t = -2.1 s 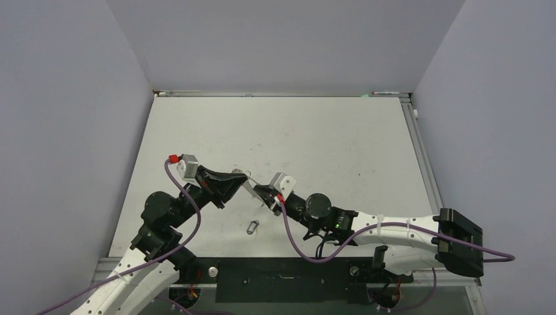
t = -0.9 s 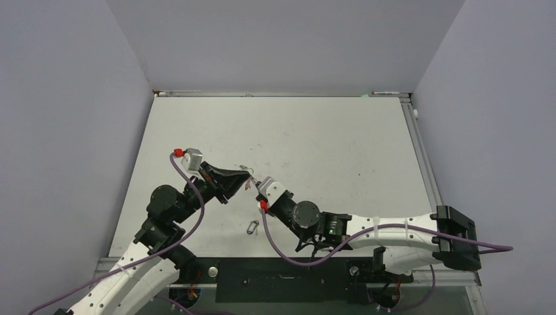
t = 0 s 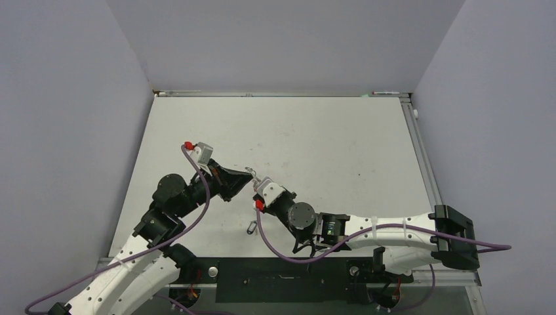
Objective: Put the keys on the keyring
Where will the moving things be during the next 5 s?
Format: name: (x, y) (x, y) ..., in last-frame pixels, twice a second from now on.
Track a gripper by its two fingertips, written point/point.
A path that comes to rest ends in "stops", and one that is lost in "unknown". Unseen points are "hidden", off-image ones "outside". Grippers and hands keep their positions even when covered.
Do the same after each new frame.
metal keyring plate with tagged keys: (256, 182) (258, 181) (259, 190) (254, 202) (250, 200) (251, 206) (251, 208) (253, 209) (256, 208) stops
robot's left gripper: (251, 174)/(252, 175) (251, 176)/(252, 177) (249, 180)/(250, 181) (245, 187)/(247, 188) (247, 189)/(249, 189) (247, 194)/(249, 194) (248, 194)/(249, 195) (249, 195)/(250, 196) (249, 195)/(250, 196) (250, 195)/(251, 195) (246, 193)/(255, 197)
robot's right gripper: (262, 182)/(265, 179) (265, 181)/(267, 178) (258, 193)/(264, 184) (266, 193)/(276, 174) (258, 210)/(262, 187) (252, 204)/(255, 185) (249, 201)/(251, 186) (248, 201)/(250, 187) (247, 200)/(249, 188) stops

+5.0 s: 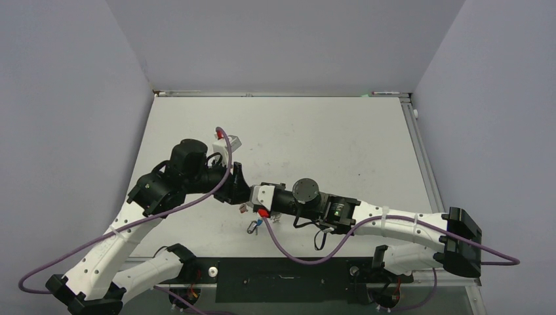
metal keyring plate with tagged keys: (260, 206) (262, 207) (267, 215) (268, 223) (271, 231) (266, 228) (265, 229) (264, 232) (266, 235) (268, 236) (271, 231)
robot's left gripper: (247, 193)/(255, 197) (241, 187)/(252, 194) (239, 186)/(246, 201) (249, 196)/(252, 208) (260, 206)/(261, 215) (264, 212)/(264, 220) (265, 210)/(265, 219) (266, 211)/(266, 216) (266, 213)/(266, 219) (266, 216)/(266, 218) (257, 202)/(259, 219)
robot's right gripper: (248, 196)/(250, 188) (253, 196)/(255, 188) (259, 207)/(260, 199) (267, 217)/(264, 209) (267, 224)/(264, 217) (264, 224)/(260, 216) (263, 225)/(259, 218) (262, 228)/(258, 221) (262, 232)/(258, 225) (260, 232)/(258, 229) (262, 227)/(260, 223)

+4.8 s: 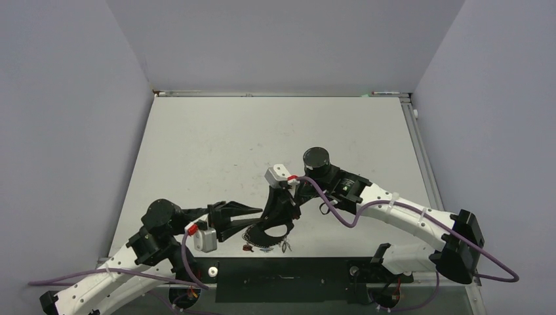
metal keyring plate with tagged keys: (268, 233) (276, 226) (282, 216) (283, 214) (279, 213) (274, 214) (270, 219) (270, 224) stops
robot's left gripper: (262, 210)/(263, 218) (252, 193)/(257, 216) (256, 194)/(259, 218) (260, 199)/(262, 220) (267, 208)/(267, 212) (265, 203)/(265, 207) (264, 209)/(264, 212) (263, 213)/(263, 216) stops
robot's right gripper: (260, 229)/(258, 226) (268, 220)/(266, 216) (275, 208)/(275, 204) (276, 208)/(276, 204) (269, 213)/(268, 208) (279, 217)/(279, 196) (283, 214)/(284, 197) (280, 217)/(281, 208) stops

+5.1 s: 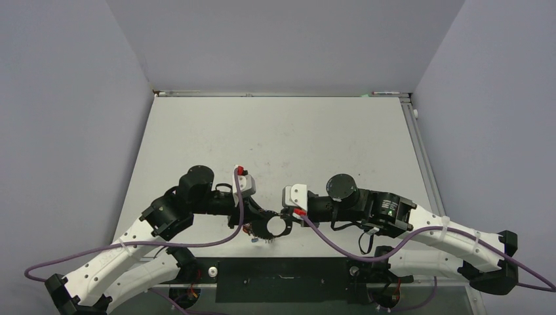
metal keyring plate with tagged keys: (271, 225) (271, 226) (271, 226) (272, 225) (273, 225) (275, 225) (275, 227) (278, 239) (277, 251) (278, 247) (280, 244)
robot's left gripper: (265, 214)/(265, 217) (265, 214)/(265, 217) (265, 214)/(265, 217) (266, 214)/(266, 217) (267, 213)/(267, 216) (268, 212)/(268, 215) (265, 214)/(265, 218) (270, 221)/(270, 224) (271, 226)/(270, 229) (273, 228)/(266, 240) (265, 216)/(255, 246)
robot's right gripper: (281, 217)/(281, 212) (281, 221)/(281, 209) (281, 217)/(281, 212) (284, 216)/(284, 213) (284, 215)/(284, 212) (283, 215)/(283, 211) (282, 217)/(282, 214) (278, 224)/(278, 220) (279, 228)/(278, 224) (274, 236)/(273, 232) (276, 237)/(275, 233)

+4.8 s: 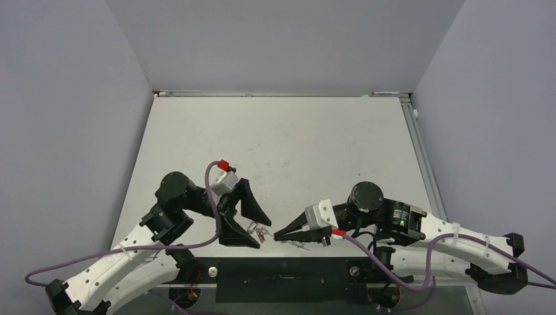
metal keyring plate with tagged keys: (281, 239) (278, 250) (273, 255) (273, 254) (273, 254) (273, 253) (275, 256) (275, 257) (271, 254) (275, 245) (275, 229)
robot's left gripper: (271, 223)/(261, 244) (260, 208)/(256, 239) (259, 200)/(259, 231) (251, 186)/(257, 219) (247, 189)/(254, 225) (258, 200)/(258, 235) (267, 204)/(264, 233) (269, 205)/(264, 240) (270, 229)/(265, 242) (266, 229)/(265, 236) (268, 211)/(269, 217)
robot's right gripper: (275, 238)/(274, 234) (275, 236)/(274, 232) (276, 237)/(275, 233) (269, 223)/(269, 220) (266, 220)/(266, 216) (274, 239)/(272, 236) (276, 243)/(274, 239) (272, 249)/(270, 245) (271, 250)/(270, 246) (284, 244)/(278, 216) (271, 225)/(277, 197)

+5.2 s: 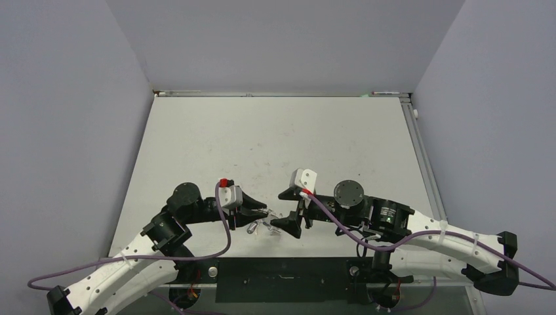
metal keyring plate with tagged keys: (273, 222) (272, 218) (278, 220) (289, 228) (297, 235) (294, 238) (291, 239) (293, 236) (294, 233) (286, 220) (284, 218)
robot's left gripper: (266, 207)/(267, 213) (264, 204)/(266, 210) (257, 195)/(261, 217) (261, 205)/(262, 225) (270, 221)/(265, 239) (275, 222)/(267, 243) (276, 228)/(270, 241) (275, 233)/(273, 238) (273, 224)/(273, 227) (268, 210)/(268, 212) (268, 210)/(268, 212)
robot's right gripper: (271, 221)/(278, 197) (267, 213)/(270, 206) (271, 215)/(272, 208) (276, 224)/(277, 216) (279, 234)/(278, 225) (275, 239)/(273, 230) (273, 240)/(271, 231) (272, 240)/(270, 231) (272, 231)/(271, 222) (275, 232)/(276, 201) (278, 225)/(286, 196)

